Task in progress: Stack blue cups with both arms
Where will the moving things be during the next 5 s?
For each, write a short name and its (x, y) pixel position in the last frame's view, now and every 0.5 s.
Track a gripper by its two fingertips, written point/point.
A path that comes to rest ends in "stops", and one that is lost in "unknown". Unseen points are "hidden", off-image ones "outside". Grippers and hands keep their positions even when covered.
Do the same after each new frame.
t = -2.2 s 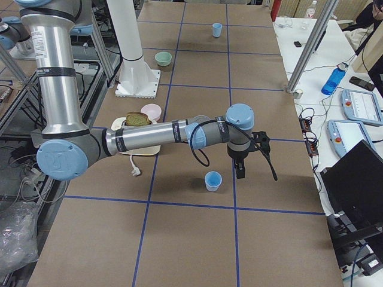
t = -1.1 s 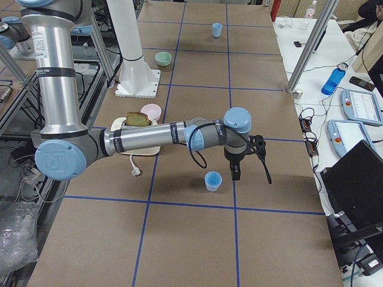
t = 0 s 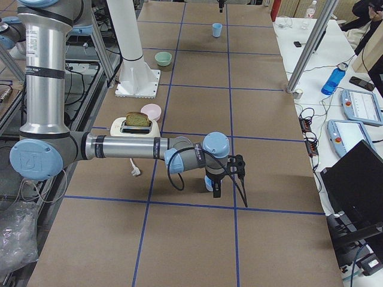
light blue cup: (217, 30) (217, 30) (217, 30) (217, 30) (217, 30) (218, 30) (222, 28) (224, 28) (222, 34) (219, 39) (217, 43)
robot's left gripper: (219, 10)/(217, 15) (220, 17)/(218, 22) (220, 21)/(217, 26) (219, 22)/(216, 28) (217, 26)/(215, 30) (216, 30)/(215, 32) (218, 30)/(218, 30) (223, 26)/(223, 26) (219, 35)/(219, 35) (215, 41)/(215, 41) (214, 43)/(214, 43)
robot's right gripper: (215, 174)/(216, 194) (215, 173)/(217, 192) (215, 172)/(217, 191) (216, 171)/(218, 191) (217, 171)/(219, 190) (217, 171)/(219, 191) (215, 174)/(216, 193) (213, 174)/(214, 193) (218, 178)/(221, 196) (219, 181)/(221, 200) (216, 181)/(218, 199)

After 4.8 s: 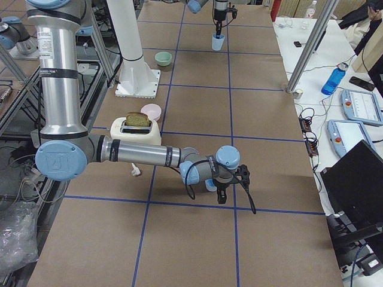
light blue cup: (213, 181) (213, 181) (213, 181) (214, 176) (225, 161) (239, 141) (252, 121) (256, 115) (257, 112) (257, 111) (257, 102)
light blue cup: (218, 42) (217, 43) (217, 44) (217, 45) (215, 52) (214, 62) (212, 72) (209, 77) (206, 80) stops
robot's left gripper: (215, 42)/(215, 42) (214, 43)/(214, 44) (214, 44)/(214, 44) (214, 44)/(214, 44) (214, 50)/(214, 51) (214, 65)/(214, 65) (210, 74)/(210, 74) (207, 77)/(207, 77) (204, 79)/(204, 79) (203, 80)/(203, 80) (206, 73)/(205, 79)
robot's right gripper: (218, 181)/(220, 200) (215, 181)/(217, 200) (212, 181)/(214, 196) (214, 184)/(214, 184) (227, 172)/(228, 173) (246, 144)/(246, 144) (255, 125)/(255, 125) (257, 118)/(257, 118) (257, 117)/(257, 117) (257, 116)/(257, 117) (258, 110)/(258, 111)

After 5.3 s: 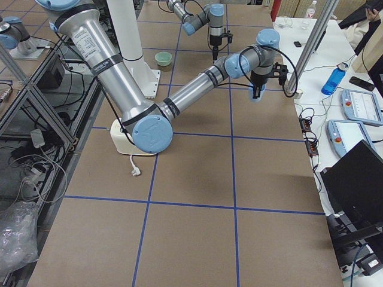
light blue cup: (256, 93) (239, 75) (223, 64) (213, 64) (207, 66) (205, 68) (204, 70) (204, 75) (204, 78) stops
robot's left gripper: (213, 62)/(212, 68) (225, 42)/(225, 46) (233, 27)/(232, 30) (234, 24)/(233, 27) (233, 23)/(233, 27) (233, 23)/(232, 27) (233, 23)/(232, 27) (233, 23)/(232, 27) (233, 23)/(232, 27) (233, 17)/(231, 21) (233, 4)/(230, 8)
robot's right gripper: (255, 98)/(255, 99) (239, 76)/(239, 76) (219, 68)/(219, 68) (210, 67)/(210, 68) (205, 71)/(205, 71) (204, 73)/(204, 74) (203, 74)/(203, 75) (203, 75)/(203, 75) (206, 71)/(204, 77) (223, 72)/(222, 84) (238, 97)/(241, 111)

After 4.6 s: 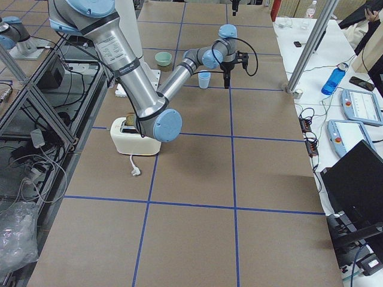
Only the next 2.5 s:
robot's left gripper: (233, 14)/(231, 18) (233, 2)/(230, 5) outside outside outside outside
robot's right gripper: (226, 76)/(226, 88) (242, 105)/(245, 119) (248, 144)/(254, 162) (243, 162)/(248, 181) stops

